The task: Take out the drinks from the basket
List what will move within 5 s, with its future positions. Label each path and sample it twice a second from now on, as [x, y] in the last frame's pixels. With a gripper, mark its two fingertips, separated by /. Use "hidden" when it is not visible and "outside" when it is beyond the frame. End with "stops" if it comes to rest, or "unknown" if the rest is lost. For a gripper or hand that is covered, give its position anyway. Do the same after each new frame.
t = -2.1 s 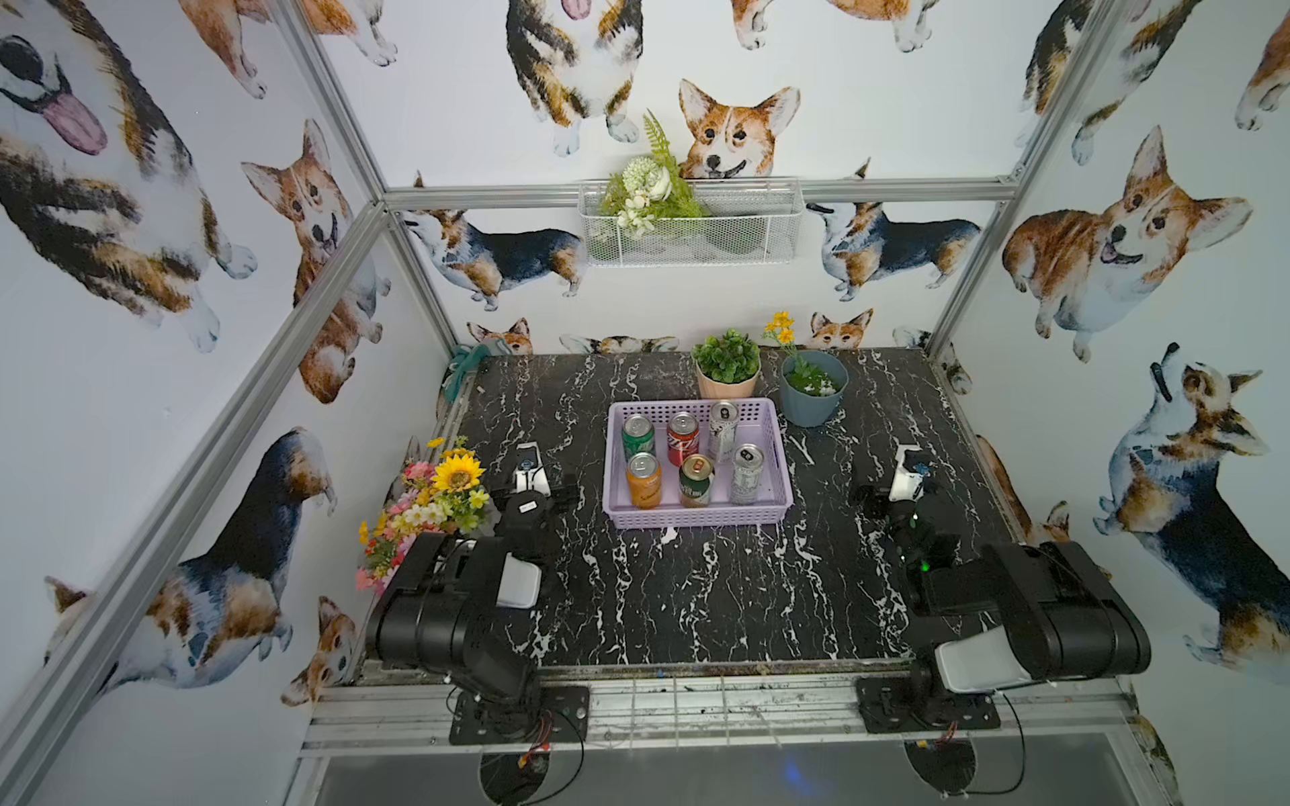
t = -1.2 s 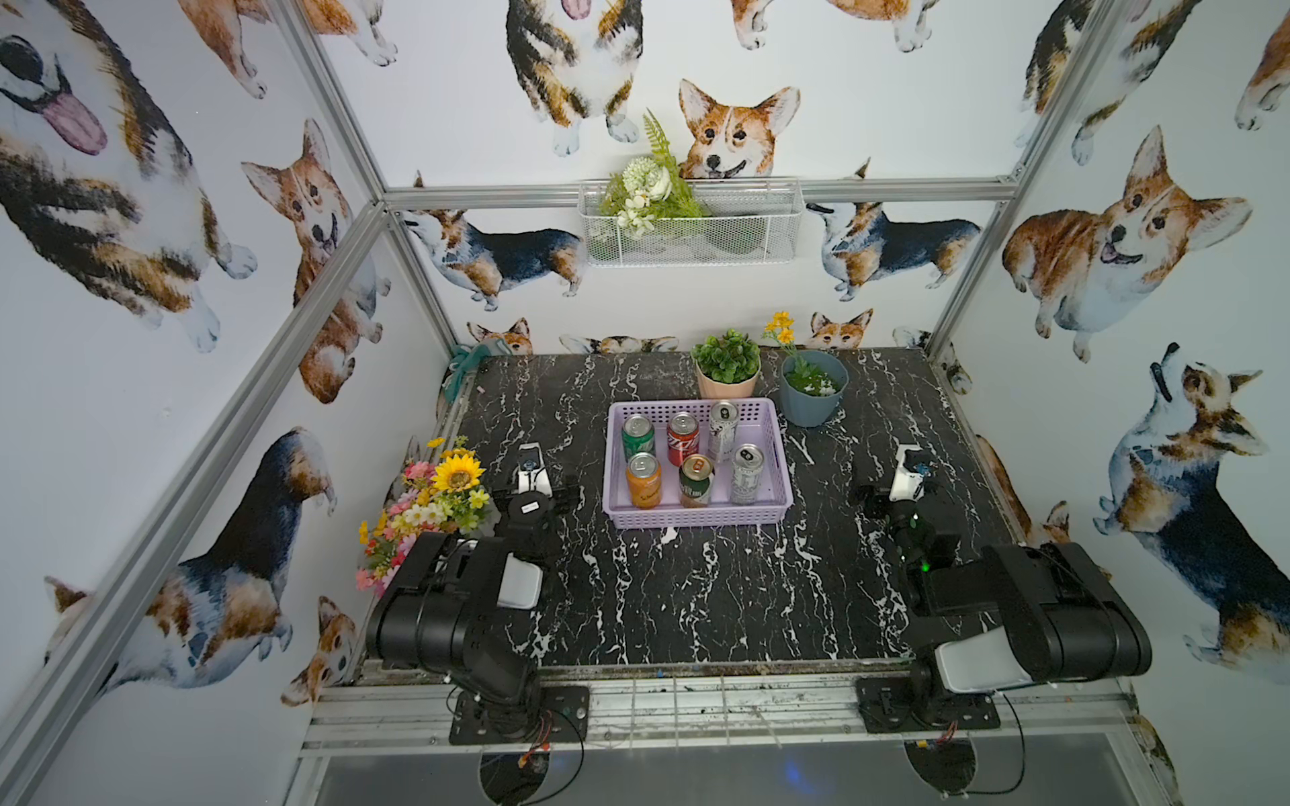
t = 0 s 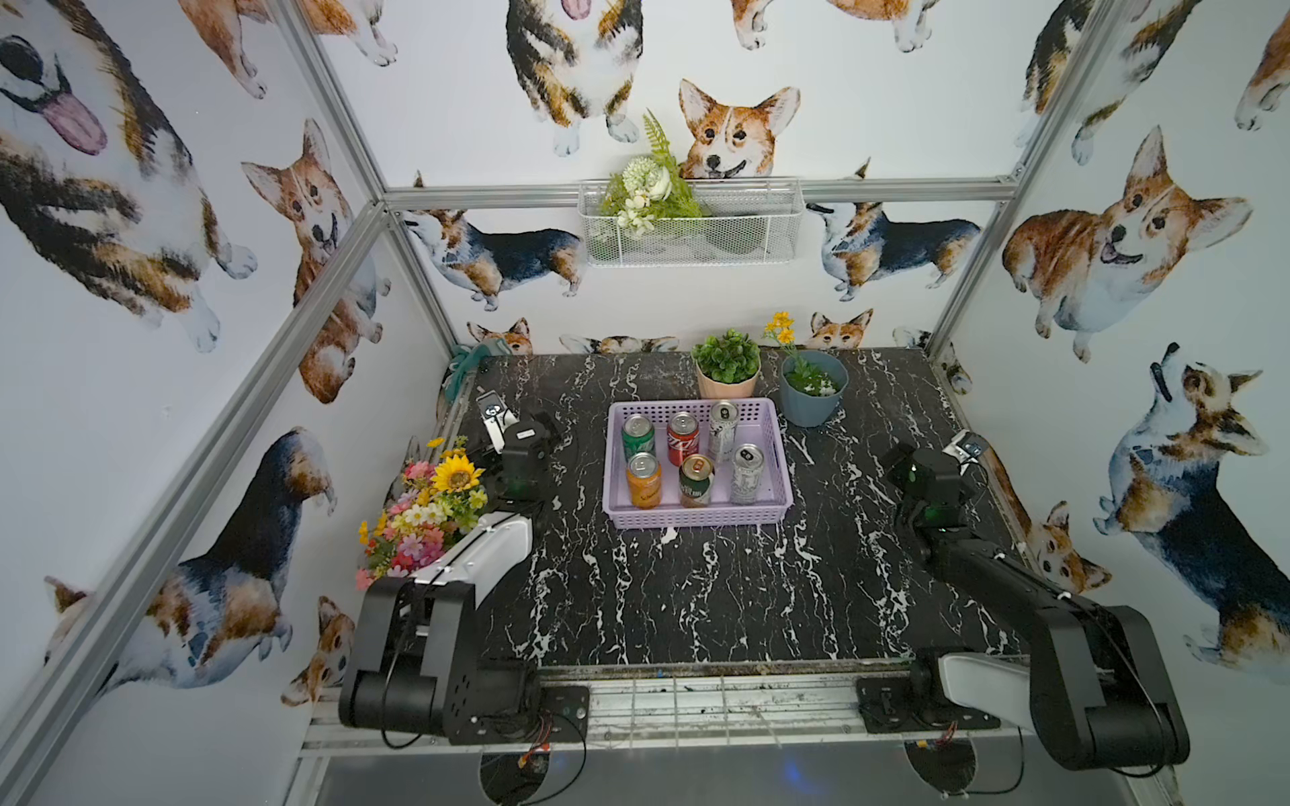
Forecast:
orange can: [643, 480] [643, 480] [643, 480] [643, 480] [643, 480] [643, 463] [643, 443] hidden hidden hidden [574, 472]
robot's left gripper: [480, 436]/[527, 410] [499, 426]/[539, 394] [600, 425]/[645, 413] [623, 459]/[666, 457] [625, 471]/[662, 469] [629, 470]/[661, 468] [619, 423]/[655, 420] [550, 458]/[582, 445] [557, 466]/[587, 454] [547, 465]/[592, 445] [543, 445]/[590, 422]
robot's right gripper: [904, 440]/[946, 471] [847, 425]/[885, 445] [754, 423]/[798, 425] [762, 420]/[807, 423] [762, 421]/[809, 423] [762, 423]/[808, 425] [760, 424]/[806, 427] [760, 423]/[805, 426] [756, 431]/[800, 433] [745, 430]/[789, 430] [721, 447]/[764, 441]

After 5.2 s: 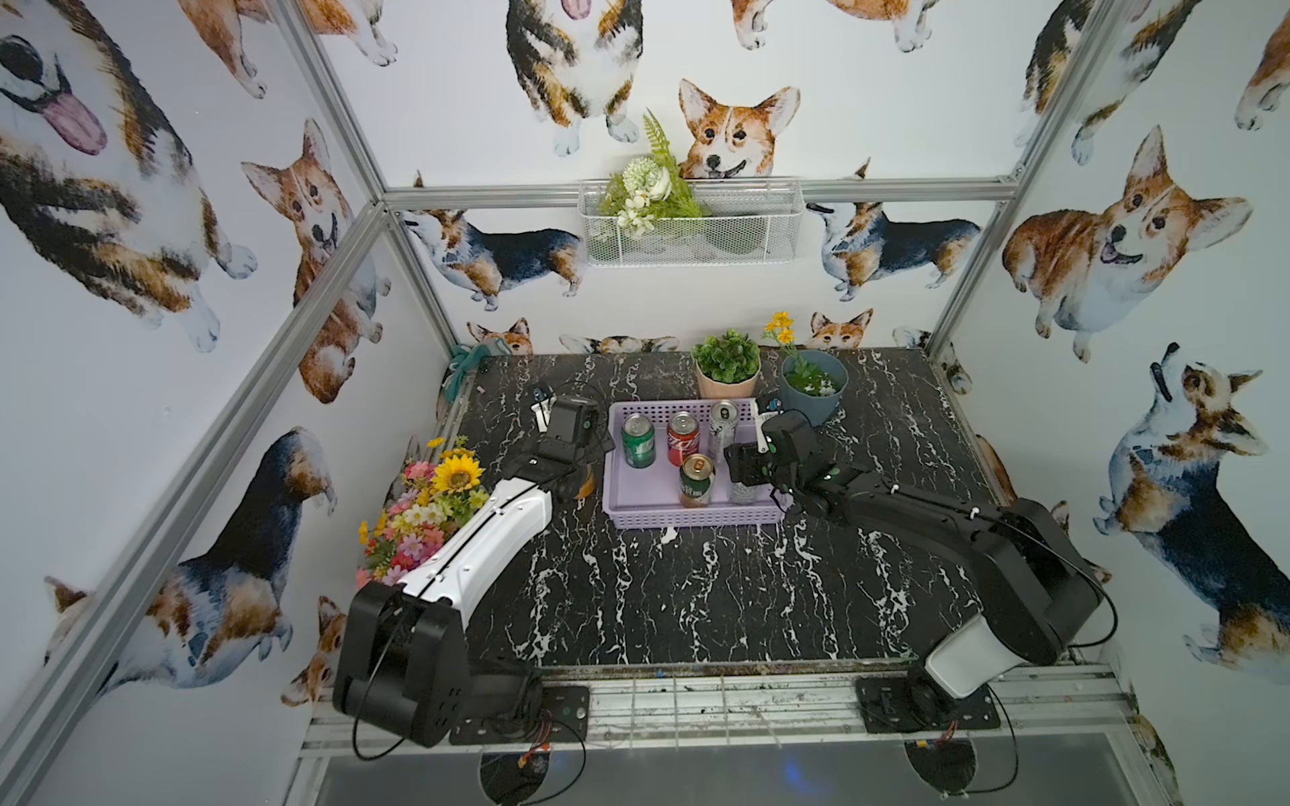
white and silver can: [746, 472] [768, 472] [790, 472] [812, 472] stops
green and gold can: [695, 480] [695, 480] [695, 480] [695, 480] [695, 480] [695, 480] [695, 480] [695, 480] hidden [654, 545] [655, 543]
robot's left gripper: [546, 448]/[593, 425] [550, 447]/[598, 427] [582, 442]/[630, 428] [605, 443]/[652, 434] [650, 453]/[697, 454] [673, 461]/[717, 468] [684, 464]/[713, 469] [684, 439]/[717, 445] [648, 491]/[684, 501] [643, 522]/[677, 529] [643, 520]/[679, 528]
robot's right gripper: [726, 452]/[760, 447] [730, 453]/[751, 449] [772, 402]/[798, 400] [803, 443]/[828, 445] [795, 436]/[843, 444] [798, 423]/[846, 432] [797, 424]/[845, 433] [798, 426]/[845, 434] [797, 421]/[844, 431] [783, 416]/[828, 423] [741, 416]/[785, 415]

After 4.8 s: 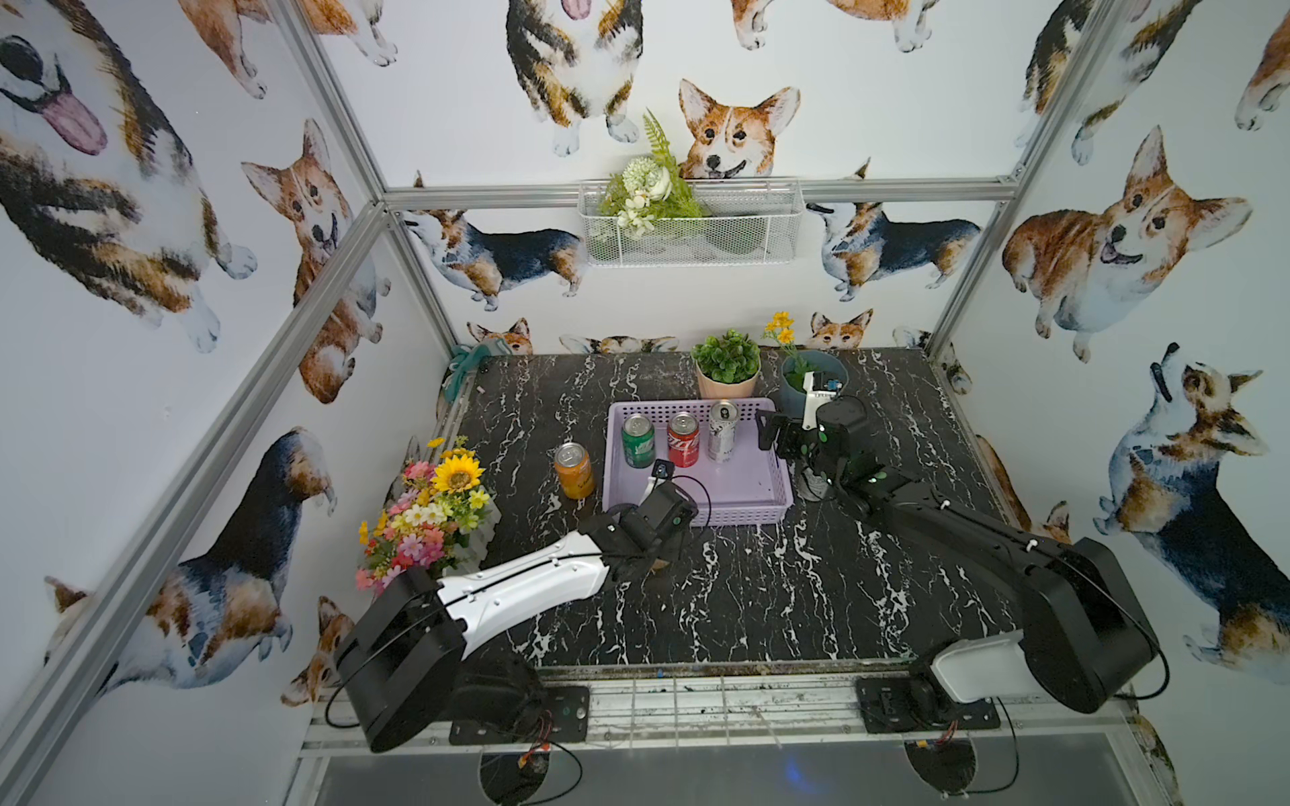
slim silver can: [722, 431] [722, 431] [722, 431] [722, 431] [724, 477] [727, 522] [713, 538] stops
robot's left gripper: [645, 518]/[679, 526] [637, 522]/[687, 532] [630, 489]/[684, 495] [601, 484]/[656, 483] [590, 483]/[645, 479] [584, 472]/[638, 467] [581, 474]/[635, 469] stops
robot's right gripper: [758, 414]/[802, 415] [723, 417]/[767, 415] [705, 398]/[745, 396] [705, 407]/[730, 406] [709, 385]/[731, 382] [719, 469]/[740, 457] [695, 518]/[715, 505] [679, 523]/[719, 496] [668, 437]/[712, 421] [661, 424]/[698, 414] [662, 426]/[691, 419]

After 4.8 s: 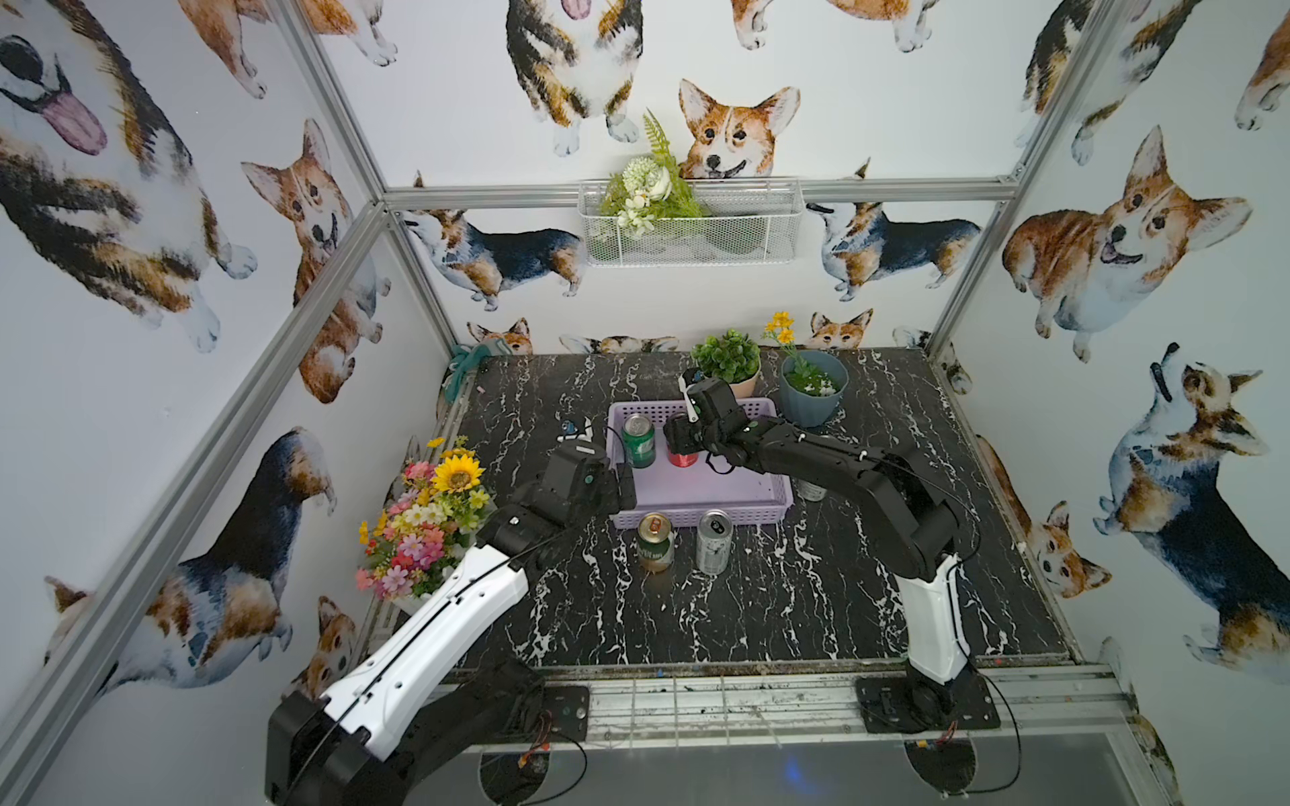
red cola can: [683, 439] [683, 439] [692, 450] [711, 423] [758, 486] [768, 534] [770, 548] stops
robot's left gripper: [573, 476]/[627, 470] [574, 478]/[628, 471] [575, 478]/[629, 472] [577, 475]/[630, 469] [578, 473]/[631, 467] [582, 471]/[635, 466] [583, 472]/[635, 466] [561, 464]/[615, 455] [546, 471]/[601, 459] stops
robot's right gripper: [665, 429]/[694, 422] [665, 424]/[686, 418] [676, 438]/[700, 431] [692, 402]/[718, 395] [757, 466]/[784, 458] [756, 529]/[782, 520] [744, 522]/[787, 508] [675, 455]/[717, 440] [618, 428]/[658, 413] [615, 432]/[646, 418] [622, 435]/[643, 425]

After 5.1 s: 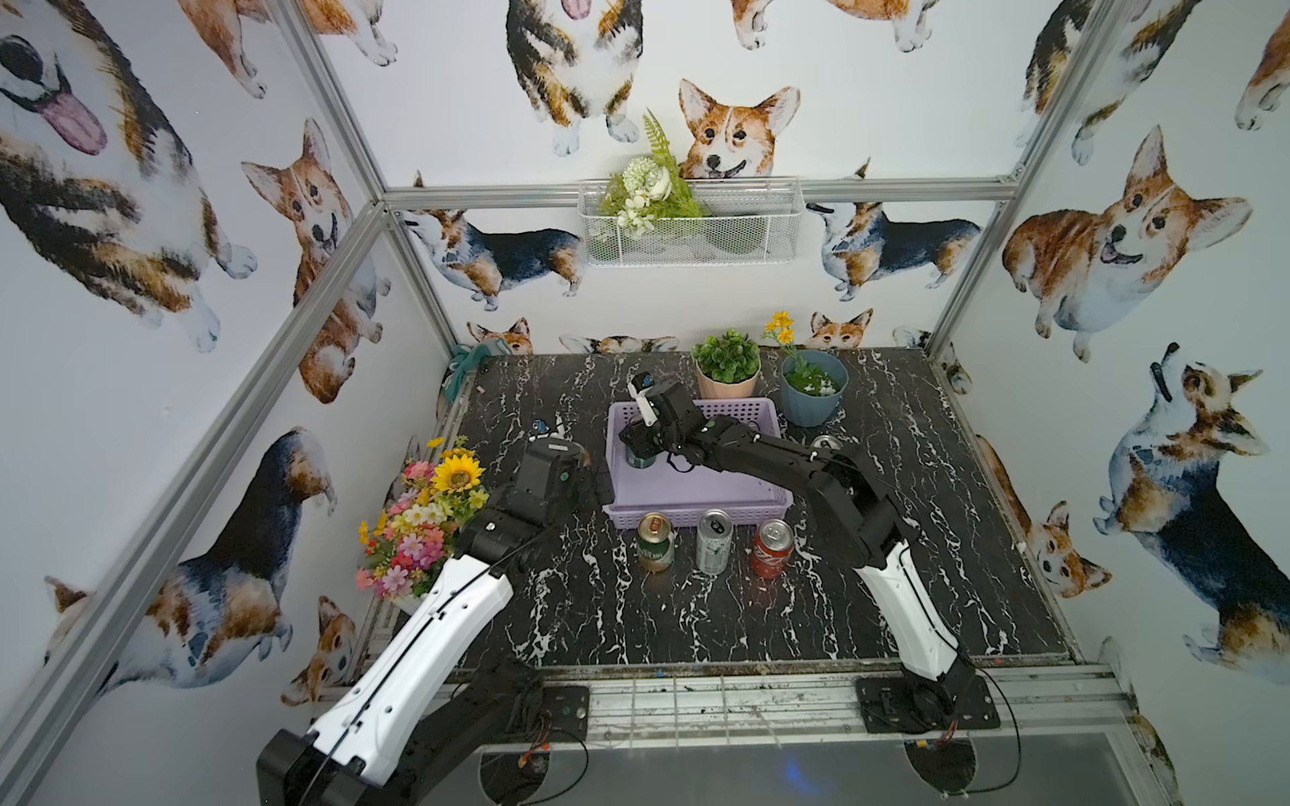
green soda can: [639, 441] [684, 419] [779, 449] [820, 515] [826, 537] stops
robot's left gripper: [548, 476]/[602, 465] [551, 477]/[605, 466] [556, 473]/[609, 464] [556, 472]/[610, 463] [556, 472]/[609, 463] [557, 472]/[610, 463] [555, 465]/[609, 456] [540, 428]/[594, 414] [500, 439]/[552, 431] [509, 456]/[559, 447] [518, 454]/[568, 450]
robot's right gripper: [624, 434]/[642, 425] [657, 406]/[682, 395] [768, 435]/[799, 428] [809, 502]/[841, 504] [811, 523]/[842, 526] [791, 524]/[842, 526] [806, 484]/[859, 491] [800, 418]/[853, 428] [828, 388]/[881, 403] [840, 392]/[892, 408] [855, 405]/[907, 421]

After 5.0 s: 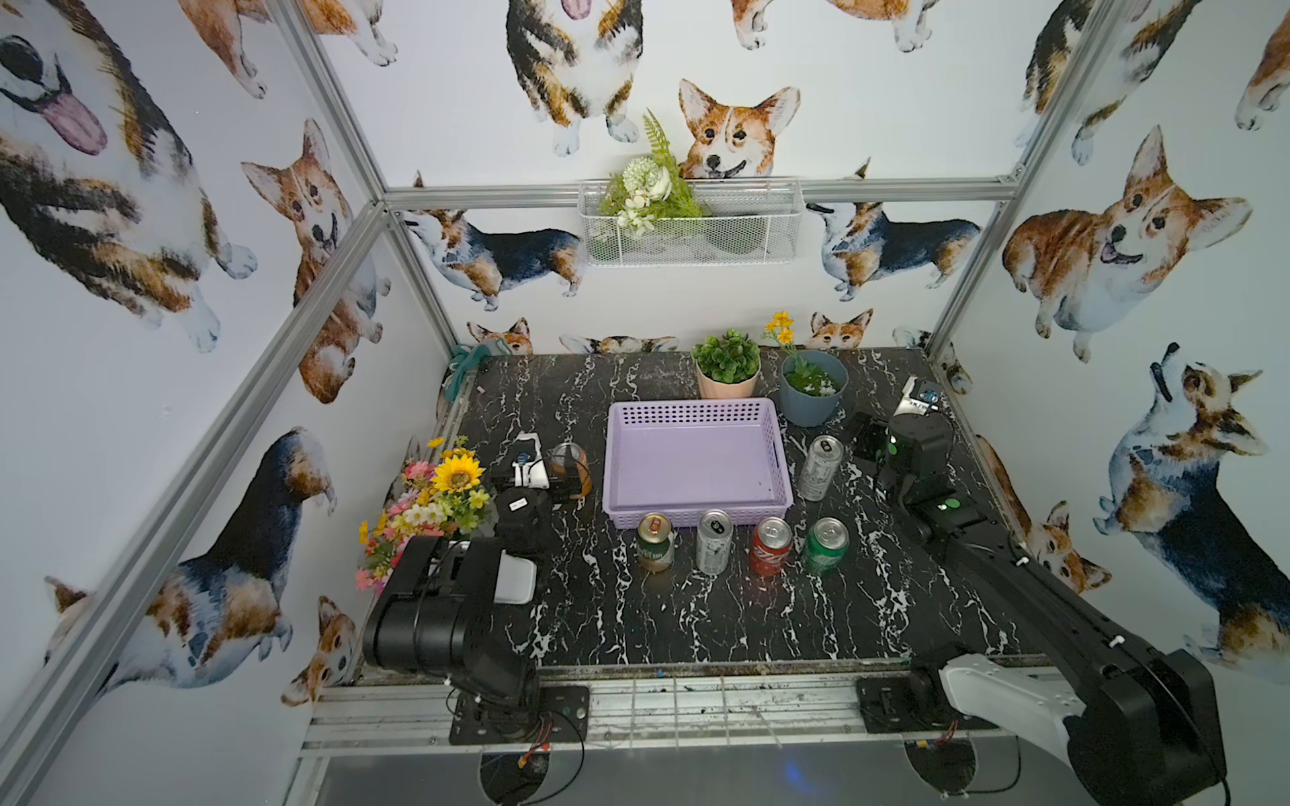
robot's right gripper: [855, 405]/[907, 421] [864, 440]/[918, 448] [865, 475]/[916, 481] [863, 464]/[913, 469] stops

